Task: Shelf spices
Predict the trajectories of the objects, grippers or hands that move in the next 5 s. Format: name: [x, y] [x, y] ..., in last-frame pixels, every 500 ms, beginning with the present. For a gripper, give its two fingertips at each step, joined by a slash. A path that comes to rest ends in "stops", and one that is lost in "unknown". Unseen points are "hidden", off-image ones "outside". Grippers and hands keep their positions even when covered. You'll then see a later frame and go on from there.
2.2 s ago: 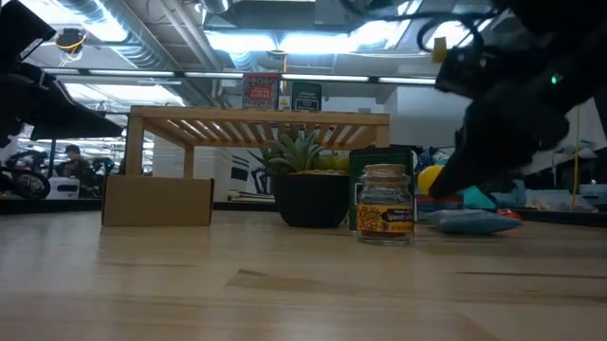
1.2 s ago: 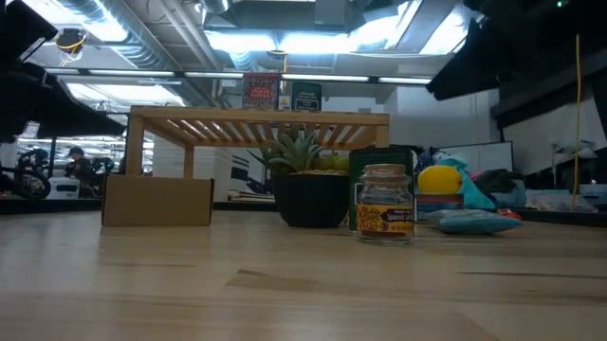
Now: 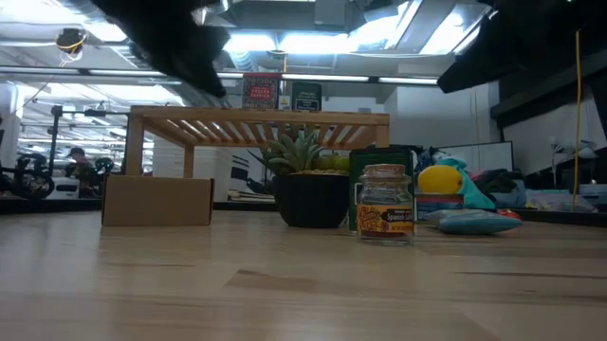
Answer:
robot's left gripper: [221, 91]/[221, 92] [261, 84]/[270, 91] [251, 4]/[261, 21] [189, 11]/[196, 11] [203, 42]/[207, 41] [213, 68]/[217, 65] [230, 88]/[233, 85] [240, 99]/[241, 96] [249, 103]/[249, 100] [250, 105]/[250, 103] [253, 90]/[254, 87]
robot's right gripper: [437, 86]/[443, 91] [440, 88]/[443, 94] [444, 94]/[446, 98] [446, 98]/[448, 99] [445, 95]/[447, 98] [444, 95]/[446, 98] [445, 95]/[447, 99] [454, 98]/[449, 105] stops

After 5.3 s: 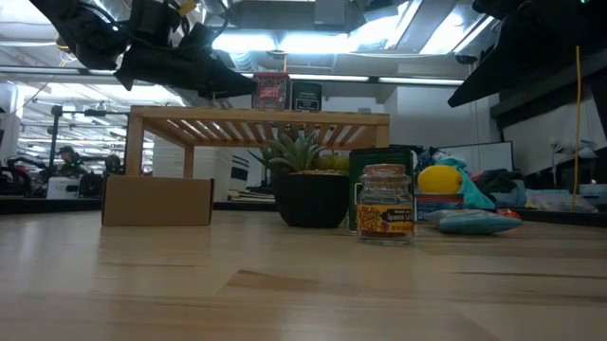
red smoked paprika tin: [270, 92] [270, 92] [271, 92] [272, 91] [274, 90] [270, 80] [242, 44] [234, 49] [255, 106] [267, 156] [268, 176]
robot's left gripper: [252, 90]/[254, 87] [253, 86]/[254, 82] [267, 96]/[269, 90] [268, 98]/[273, 92] [272, 95]/[274, 91] [267, 73]/[270, 67] [240, 42]/[236, 30] [225, 44]/[224, 31] [258, 108]/[265, 99] [265, 161]/[274, 154] [266, 168]/[276, 163]

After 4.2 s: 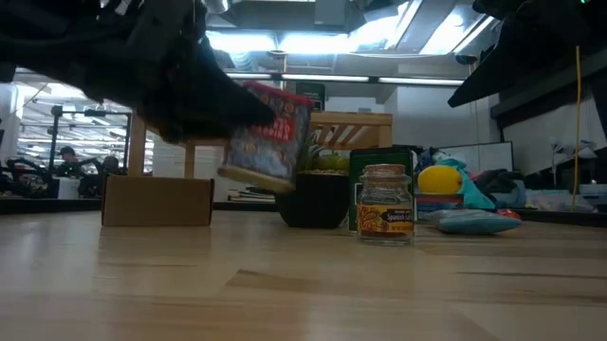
red smoked paprika tin: [267, 136] [267, 169] [269, 177] [271, 179] [274, 181] [279, 184] [285, 187] stops
robot's left gripper: [264, 132]/[272, 123] [265, 167]/[274, 161] [266, 170]/[277, 166] [267, 171]/[278, 168] [268, 177]/[278, 173] [269, 176]/[282, 168] [275, 118]/[284, 107] [274, 53]/[291, 44] [279, 64]/[292, 55] [273, 82]/[281, 72] [284, 86]/[291, 79]

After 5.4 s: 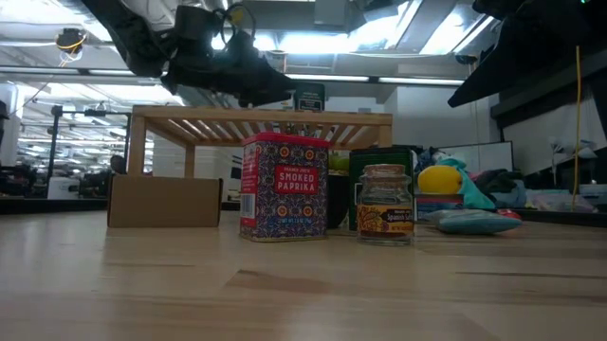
green black pepper tin: [309, 99] [309, 99] [309, 99] [309, 99] [309, 99] [309, 99] [304, 93] [285, 77] [244, 66] [203, 55] [191, 104]
robot's left gripper: [288, 94]/[294, 86] [286, 98]/[292, 91] [302, 104]/[309, 97] [306, 114]/[316, 103] [310, 111]/[318, 102] [311, 110]/[317, 104] [312, 107]/[315, 105] [290, 82]/[291, 78] [233, 43]/[231, 37] [212, 66]/[210, 59] [216, 120]/[216, 110]
robot's right gripper: [454, 98]/[449, 105] [454, 98]/[449, 105] [456, 100]/[450, 107] [459, 101]/[452, 108] [492, 104]/[467, 120] [543, 94]/[492, 125] [498, 41]/[461, 90] [473, 42]/[443, 80] [448, 80]/[436, 87] [477, 94]/[469, 101] [498, 83]/[482, 100]

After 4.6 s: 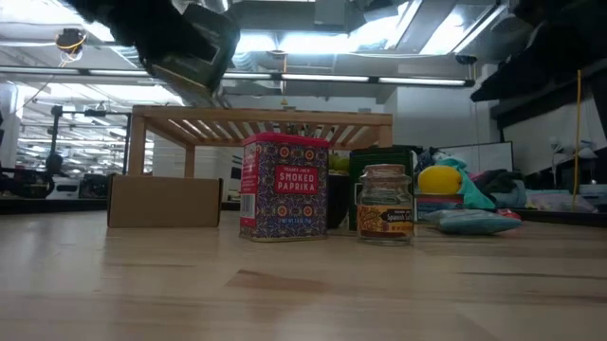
green black pepper tin: [194, 53] [190, 117] [179, 154] [172, 171] [170, 181] [170, 185] [181, 184] stops
brown cardboard box: [165, 202] [165, 202] [156, 195] [146, 187] [137, 179] [133, 175] stops
robot's left gripper: [214, 67]/[212, 59] [218, 130]/[218, 121] [200, 167]/[203, 161] [197, 187]/[200, 182] [195, 189]/[201, 178] [195, 190]/[201, 179] [218, 137]/[223, 124] [227, 54]/[233, 42] outside outside [189, 8]/[196, 12]
robot's right gripper: [481, 87]/[472, 98] [500, 84]/[482, 101] [501, 85]/[483, 102] [505, 83]/[484, 102] [506, 83]/[484, 102] [507, 82]/[485, 102] [507, 82]/[484, 101] [507, 82]/[484, 102] [496, 54]/[476, 90] [446, 101]/[440, 130] [418, 133]/[420, 160]

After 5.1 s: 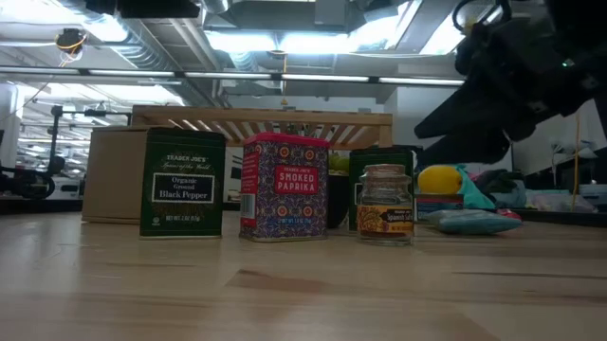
green black pepper tin: [381, 190] [381, 190] [381, 190] [381, 190] [378, 159] [356, 92] [312, 39] [258, 33] [229, 62] [225, 77] [226, 86]
robot's left gripper: [189, 8]/[196, 12] [186, 24]/[192, 30] [183, 34]/[188, 40] [181, 36]/[187, 42] [181, 36]/[187, 42] [181, 36]/[187, 42] [178, 33]/[183, 38] [176, 31]/[181, 34] [163, 20]/[164, 20] [160, 18]/[161, 18] [159, 17]/[160, 17]
robot's right gripper: [413, 136]/[416, 162] [392, 156]/[401, 175] [375, 182]/[391, 192] [373, 186]/[383, 189] [371, 167]/[376, 170] [365, 83]/[369, 88] [312, 32]/[314, 38] [260, 10]/[261, 16] [228, 57]/[229, 60] [225, 74]/[229, 77] [223, 59]/[228, 62]

